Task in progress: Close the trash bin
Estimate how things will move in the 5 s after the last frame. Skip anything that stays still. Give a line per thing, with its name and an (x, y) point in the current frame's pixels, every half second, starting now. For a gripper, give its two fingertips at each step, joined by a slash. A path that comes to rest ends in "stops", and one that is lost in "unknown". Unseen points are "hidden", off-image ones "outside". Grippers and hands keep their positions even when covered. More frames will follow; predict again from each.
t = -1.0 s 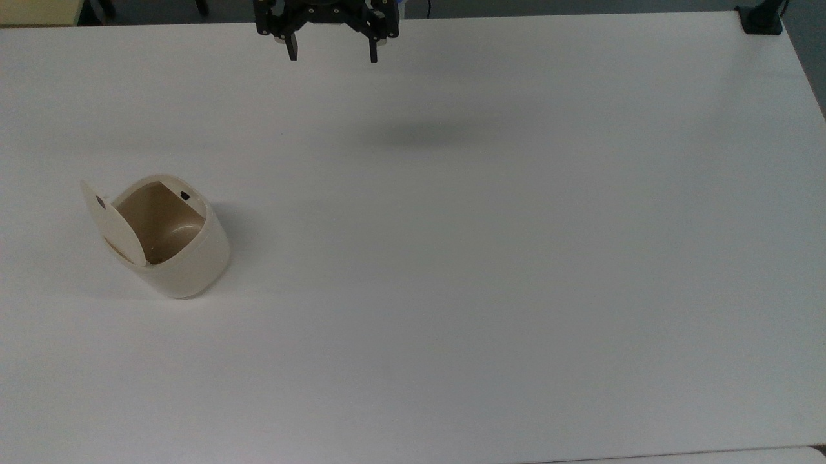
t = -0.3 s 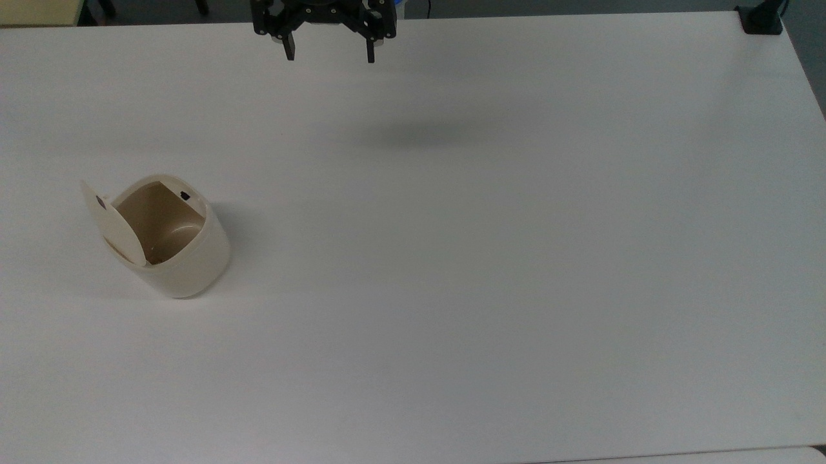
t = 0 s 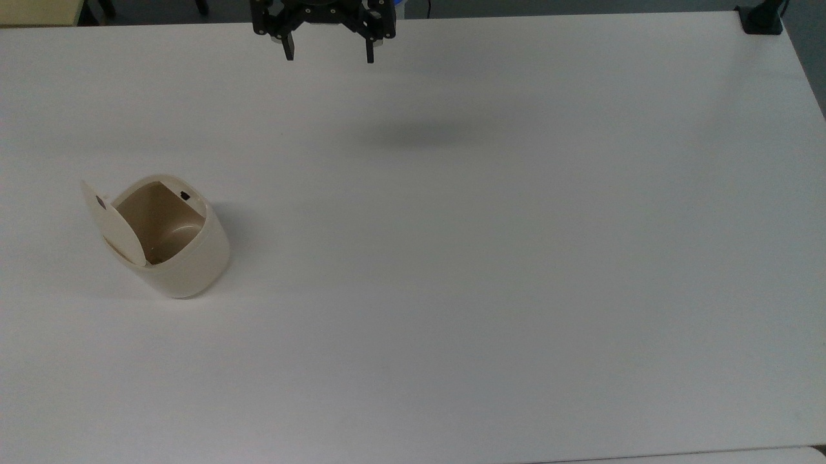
beige trash bin lid: (115, 226) (115, 226) (115, 226) (115, 226) (115, 226) (115, 226) (115, 226) (123, 229) (147, 220) stops
gripper: (294, 55)/(367, 57) (300, 59)/(353, 61) (327, 64)/(328, 64) (290, 67)/(291, 67) (178, 109)/(179, 109) (99, 161)/(99, 162) (56, 196)/(56, 196) (89, 214)/(89, 215) (163, 200)/(164, 200) (184, 200)/(185, 200) (175, 188)/(176, 189)

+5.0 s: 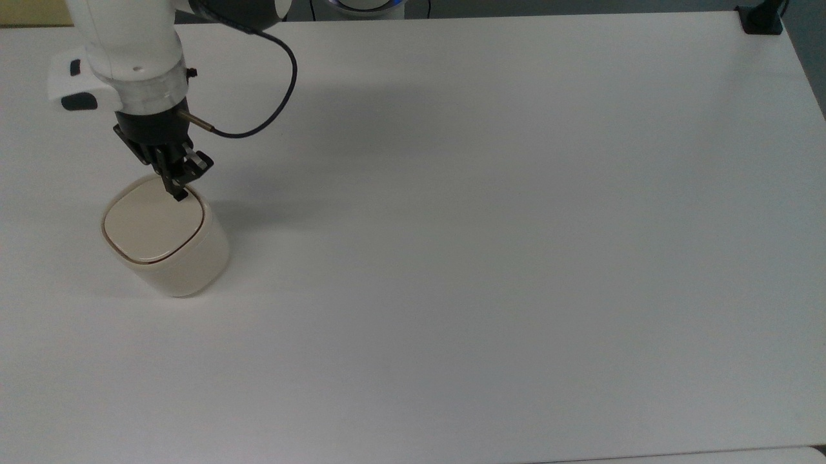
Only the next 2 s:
gripper: (177, 192)/(177, 192) (237, 137)/(238, 137) (331, 57)/(335, 58) (311, 54)/(358, 58) (302, 47)/(376, 54)

